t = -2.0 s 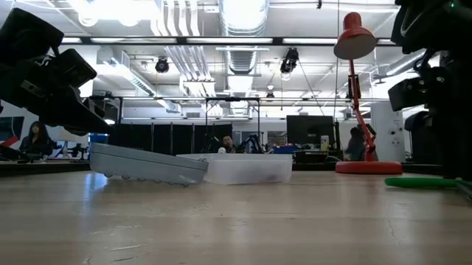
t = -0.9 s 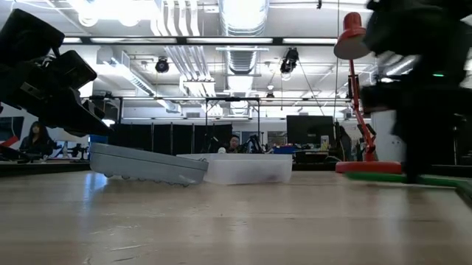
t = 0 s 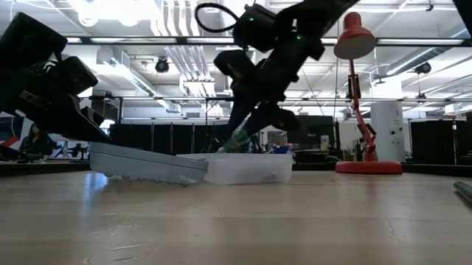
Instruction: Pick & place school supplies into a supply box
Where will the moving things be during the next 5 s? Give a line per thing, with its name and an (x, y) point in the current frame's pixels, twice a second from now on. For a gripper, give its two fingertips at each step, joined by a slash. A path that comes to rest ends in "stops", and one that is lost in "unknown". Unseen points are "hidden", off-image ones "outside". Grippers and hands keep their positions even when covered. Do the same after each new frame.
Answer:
dark gray pen: (465, 191) (465, 191) (465, 191) (465, 191) (465, 191) (383, 171) (301, 151) (220, 131) hidden hidden hidden
robot's right gripper: (229, 132)/(236, 138) (299, 111)/(298, 118) (444, 154)/(423, 154) outside/(444, 177) outside/(441, 195) (458, 201)/(455, 201) (287, 110)/(288, 111) (224, 132)/(227, 134) (234, 117)/(244, 129) (412, 145)/(393, 149) outside

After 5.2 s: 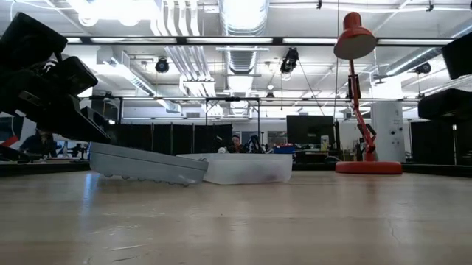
purple pen: hidden hidden (449, 191) (402, 182) (324, 167) (246, 152) hidden hidden hidden hidden hidden
robot's left gripper: (105, 136)/(104, 135) (105, 136)/(104, 135) (105, 136)/(104, 135) (105, 136)/(104, 135) (105, 136)/(104, 135) (105, 137)/(103, 136) (105, 137)/(103, 136) (108, 136)/(105, 137) (139, 60)/(138, 56) (138, 48)/(138, 47) (143, 60)/(143, 59)
robot's right gripper: outside outside outside (396, 181)/(398, 182) (251, 110)/(253, 111) (229, 150)/(237, 155) (250, 96)/(261, 103) (270, 93)/(279, 99) (278, 103)/(288, 110) (294, 123)/(295, 123) (289, 127)/(289, 127)

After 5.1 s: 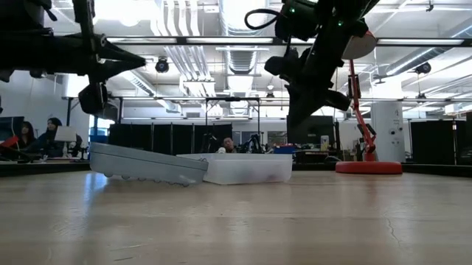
translucent supply box with gray hinged lid: (192, 166) (192, 166) (192, 166) (192, 166) (212, 159) (217, 140) (211, 138) (217, 149) (224, 160) (228, 160) (216, 160)
robot's left gripper: (144, 61)/(144, 60) (95, 88)/(95, 88) (61, 157)/(61, 157) (87, 182)/(87, 182) (120, 157)/(120, 157) (157, 115)/(157, 115) (178, 101)/(178, 101) (184, 107)/(184, 107) (214, 110)/(214, 110) (250, 138)/(250, 138) (237, 116)/(237, 116)
robot's right gripper: (290, 127)/(290, 127) (297, 137)/(297, 137) (299, 142)/(299, 142) (286, 163)/(287, 164) (282, 165)/(282, 165) (280, 162)/(281, 163) (269, 153)/(269, 153) (281, 150)/(281, 150) (278, 143)/(279, 143) (270, 156)/(271, 156) (277, 146)/(277, 146)

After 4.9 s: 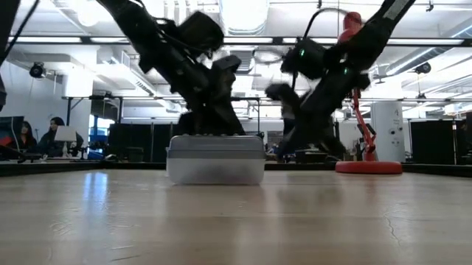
robot's left gripper: (242, 130)/(242, 130) (187, 89)/(187, 89) (148, 37)/(148, 37) (124, 26)/(124, 26) (123, 46)/(123, 46) (115, 52)/(115, 52) (120, 76)/(120, 76) (120, 103)/(120, 103) (116, 123)/(116, 123) (115, 129)/(115, 129) (115, 129)/(115, 129)
robot's right gripper: (276, 157)/(276, 157) (284, 108)/(284, 108) (317, 33)/(317, 34) (360, 15)/(360, 15) (371, 58)/(371, 58) stops

